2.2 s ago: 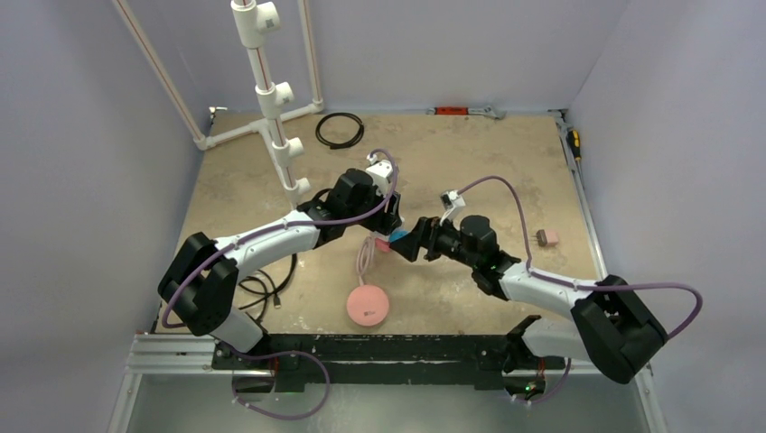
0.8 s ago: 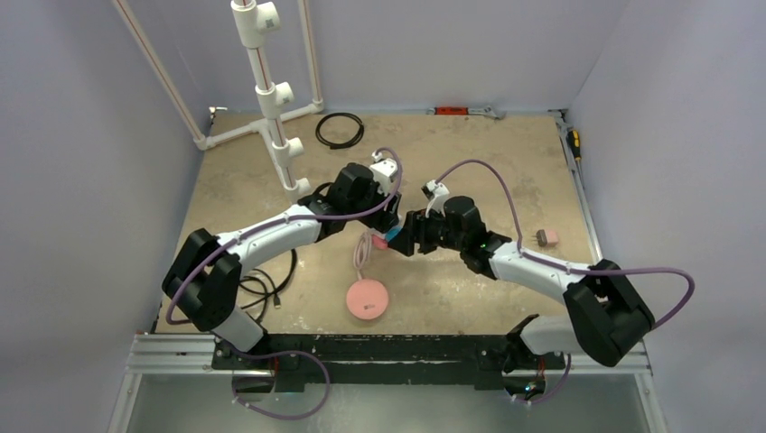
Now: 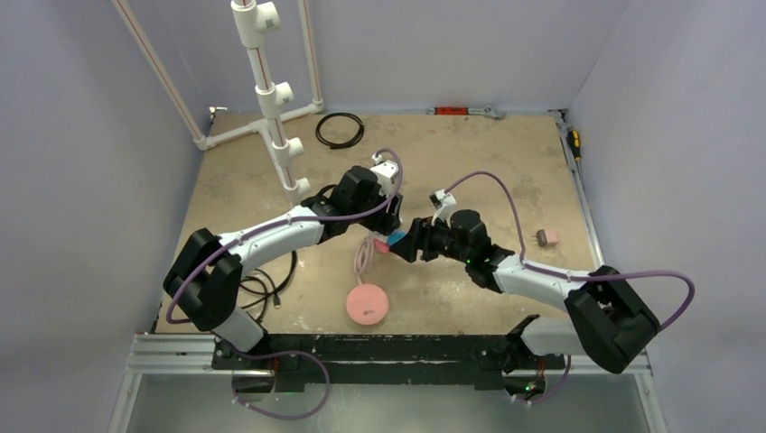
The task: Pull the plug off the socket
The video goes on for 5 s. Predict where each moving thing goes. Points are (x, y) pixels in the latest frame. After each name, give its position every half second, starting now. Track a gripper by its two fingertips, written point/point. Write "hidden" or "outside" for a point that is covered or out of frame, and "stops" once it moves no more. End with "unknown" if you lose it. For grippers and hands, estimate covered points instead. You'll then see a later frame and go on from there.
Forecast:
blue plug: (397, 239) (399, 240) (407, 241) (423, 233) (456, 219) (505, 211) hidden (522, 228) stops
pink plug: (383, 244) (386, 244) (382, 238) (377, 232) (375, 226) (377, 224) (379, 227) (381, 229) (383, 230) (388, 231) (396, 232)
white cube socket: hidden hidden hidden hidden (376, 210) (379, 208) (381, 210) (384, 212) (386, 214) (391, 214) (399, 213)
round pink power strip with cord: (367, 304) (367, 303) (367, 296) (367, 291) (367, 286) (368, 285) (369, 288) (370, 290) (372, 292) stops
robot's left gripper: (380, 213)/(397, 222) (385, 213)/(401, 225) (387, 209)/(404, 221) (367, 205)/(385, 214) (366, 193)/(385, 203) (368, 194)/(386, 203) (370, 196)/(388, 206) (372, 199)/(391, 208) (373, 199)/(391, 208) (376, 201)/(394, 209) (384, 197)/(401, 207)
robot's right gripper: (391, 247)/(407, 242) (394, 246)/(411, 241) (400, 245)/(416, 239) (407, 250)/(423, 245) (456, 214)/(477, 221) (518, 211)/(537, 227) (522, 215)/(538, 232) (517, 215)/(536, 235) (517, 201)/(541, 222) (451, 211)/(474, 213) (408, 239)/(426, 233)

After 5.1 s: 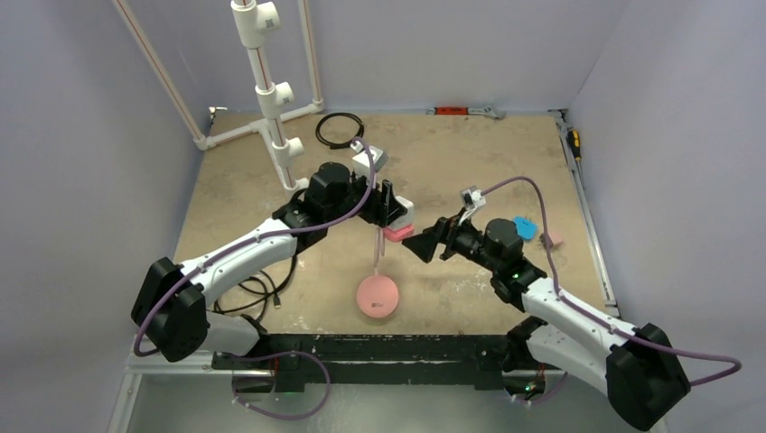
pink plug: (399, 232) (397, 237) (395, 239) (390, 235) (399, 233) (408, 233) (413, 236) (414, 244) (412, 246) (408, 248) (406, 250)
white cube socket: (401, 213) (400, 215) (401, 216) (395, 211) (398, 209) (402, 210) (403, 212) (404, 222) (401, 226) (397, 231) (395, 232)
robot's left gripper: (390, 199)/(405, 209) (392, 201)/(407, 211) (388, 200)/(404, 210) (382, 196)/(398, 204) (382, 197)/(397, 201) (386, 199)/(397, 200) (388, 202)/(397, 205) (371, 214)/(396, 224) (382, 220)/(412, 242) (381, 223)/(401, 242) (381, 226)/(398, 242)
robot's right gripper: (404, 239)/(423, 230) (398, 232)/(419, 226) (394, 251)/(415, 248) (397, 247)/(418, 240) (402, 248)/(412, 244) (402, 236)/(404, 233) (406, 237)/(407, 236) (410, 245)/(413, 246) (408, 250)/(411, 250) (401, 252)/(404, 251) (401, 254)/(404, 253)

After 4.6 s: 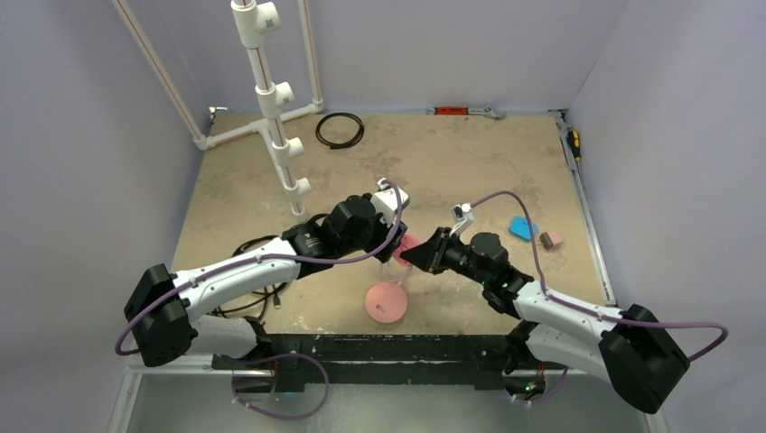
pink plug: (407, 249) (406, 250) (403, 250) (406, 249) (411, 248) (413, 244) (431, 238) (481, 220) (502, 235) (514, 236) (522, 238)
white cube socket: (396, 232) (395, 232) (393, 232) (395, 232) (396, 231) (382, 230) (372, 223) (379, 219) stops
robot's left gripper: (381, 225)/(400, 242) (382, 227)/(399, 243) (379, 227)/(395, 242) (380, 224)/(397, 239) (383, 223)/(400, 237) (366, 220)/(384, 234) (359, 215)/(378, 227) (366, 215)/(383, 229) stops
robot's right gripper: (401, 253)/(404, 252) (401, 254)/(404, 253) (400, 254)/(403, 253) (402, 252)/(405, 253) (407, 252)/(409, 252) (408, 245)/(411, 246) (423, 241)/(426, 242) (475, 219)/(479, 222) (497, 231)/(500, 235) (509, 233)/(510, 237) (519, 234)/(521, 238)

